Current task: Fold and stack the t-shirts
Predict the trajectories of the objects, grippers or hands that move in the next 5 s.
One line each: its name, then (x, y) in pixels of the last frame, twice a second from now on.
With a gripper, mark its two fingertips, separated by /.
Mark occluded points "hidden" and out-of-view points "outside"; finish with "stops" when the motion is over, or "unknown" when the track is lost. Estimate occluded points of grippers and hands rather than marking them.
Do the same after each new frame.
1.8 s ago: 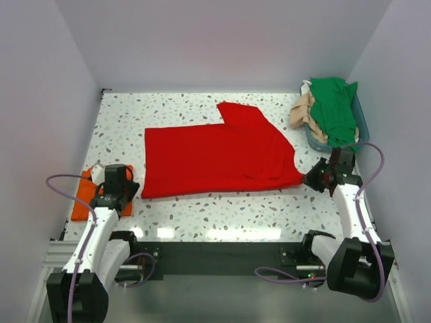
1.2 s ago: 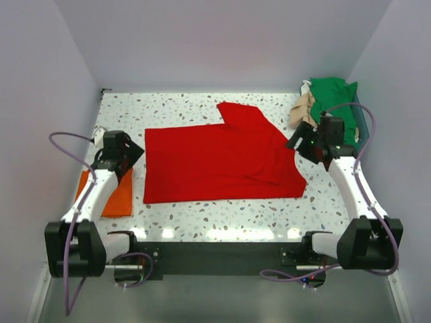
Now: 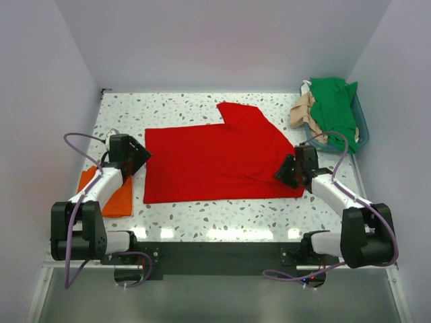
robot's left gripper: (140, 164)/(150, 154) (141, 165)/(150, 155) (141, 164)/(151, 154) (142, 165)/(152, 155) (142, 163)/(152, 153) (143, 165)/(153, 155) (144, 162)/(155, 151) (144, 152)/(155, 142) (145, 150)/(156, 141) (149, 138)/(159, 130) (143, 128)/(153, 123)
robot's right gripper: (274, 176)/(281, 181) (274, 180)/(277, 181) (272, 174)/(272, 174) (254, 157)/(254, 157) (247, 155)/(247, 155) (242, 149)/(242, 149) (239, 151)/(245, 154) (241, 140)/(247, 144) (250, 130)/(257, 133) (251, 121)/(258, 125) (252, 123)/(259, 126)

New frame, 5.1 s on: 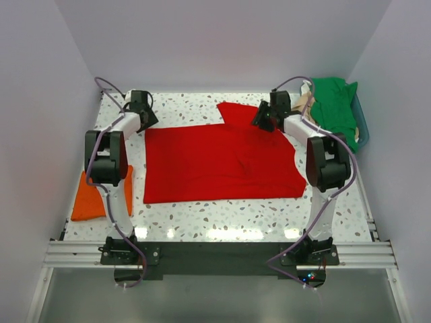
red t-shirt: (224, 159) (224, 159) (224, 159) (224, 159) (224, 158) (224, 157) (224, 148) (223, 153) (223, 160) stops
robot's left gripper: (143, 128)/(153, 122) (148, 129)/(151, 127) (149, 128)/(150, 128) (150, 128)/(150, 128) (150, 128)/(151, 128) (149, 124)/(149, 124) (149, 115)/(149, 115) (145, 126)/(145, 126) (144, 134)/(144, 134) (145, 146)/(145, 146) (141, 155)/(150, 147)
robot's right gripper: (252, 124)/(259, 127) (255, 116)/(262, 119) (259, 112)/(269, 115) (258, 112)/(266, 113) (258, 114)/(259, 114) (261, 113)/(261, 113) (269, 101)/(269, 101) (274, 112)/(274, 112) (278, 134)/(278, 134) (279, 144)/(279, 144) (276, 152)/(285, 157)

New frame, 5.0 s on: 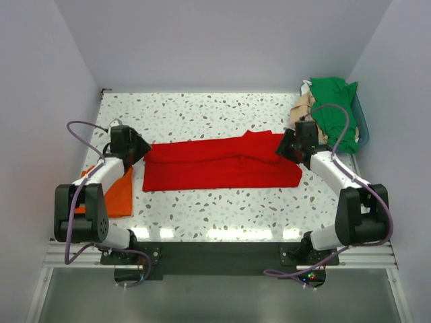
red t-shirt: (224, 163) (224, 163) (224, 163) (224, 163) (224, 163) (224, 163) (225, 159) (225, 154) (222, 151) (222, 153) (223, 159)
robot's left gripper: (141, 154)/(150, 146) (157, 141)/(163, 137) (158, 143)/(164, 139) (152, 150)/(157, 145) (145, 156)/(151, 150) (147, 156)/(151, 153) (148, 153)/(148, 153) (145, 129)/(145, 129) (145, 116)/(145, 116) (147, 119)/(147, 119) (146, 130)/(146, 130)
robot's right gripper: (276, 151)/(285, 156) (270, 127)/(280, 131) (266, 132)/(275, 134) (269, 133)/(269, 133) (269, 131)/(269, 131) (270, 131)/(270, 131) (272, 126)/(272, 126) (271, 95)/(271, 95) (268, 95)/(268, 95) (271, 103)/(271, 103) (273, 124)/(273, 124)

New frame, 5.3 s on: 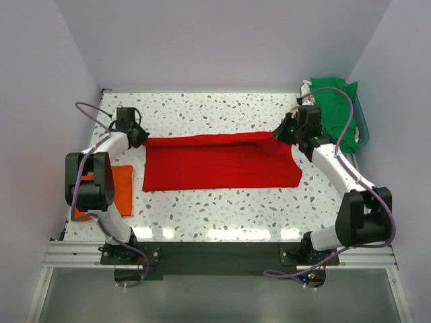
robot's left gripper: (146, 139)/(146, 139) (147, 151)/(147, 151) (144, 156)/(147, 153) (144, 155)/(146, 152) (145, 158)/(147, 155) (146, 155)/(149, 152) (147, 155)/(150, 152) (147, 157)/(151, 154) (149, 160)/(152, 157) (150, 162)/(154, 158) (151, 164)/(155, 161)
robot's right gripper: (273, 134)/(273, 134) (273, 147)/(273, 147) (274, 154)/(274, 154) (273, 157)/(273, 157) (267, 163)/(274, 167) (263, 153)/(271, 156) (261, 160)/(265, 162) (253, 158)/(253, 158) (239, 163)/(239, 163) (246, 165)/(257, 166) (268, 147)/(277, 151)

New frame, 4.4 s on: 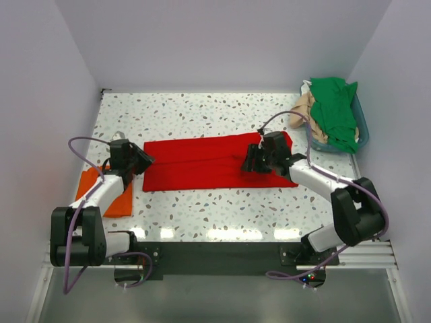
robot's left gripper: (150, 162)/(154, 159) (151, 164)/(154, 161) (153, 168)/(156, 165) (155, 172)/(158, 169) (156, 173)/(158, 170) (155, 174)/(158, 171) (153, 172)/(158, 166) (149, 158)/(157, 152) (149, 160)/(156, 155) stops
robot's right gripper: (242, 167)/(252, 168) (269, 150)/(278, 154) (268, 143)/(275, 147) (270, 145)/(274, 147) (274, 137)/(274, 137) (278, 134)/(282, 136) (277, 161)/(285, 164) (262, 177)/(267, 179) (264, 177)/(269, 179) (262, 181)/(267, 183) (268, 178)/(268, 178)

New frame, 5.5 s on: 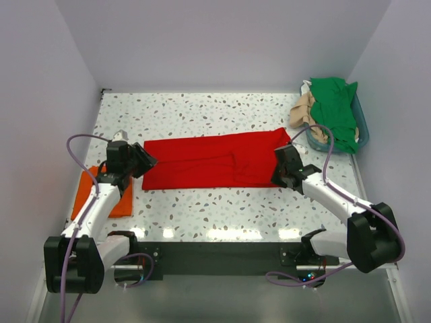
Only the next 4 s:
robot's left gripper: (149, 166)/(156, 160) (151, 170)/(159, 165) (165, 170)/(170, 167) (168, 178)/(172, 176) (199, 201)/(203, 199) (236, 203)/(240, 201) (225, 189)/(233, 186) (199, 190)/(207, 188) (188, 208)/(195, 207)
robot's right gripper: (274, 180)/(274, 180) (268, 172)/(280, 176) (254, 152)/(266, 155) (246, 142)/(257, 144) (225, 124)/(237, 123) (208, 124)/(222, 118) (212, 118)/(230, 112) (243, 154)/(257, 155) (242, 207)/(253, 205)

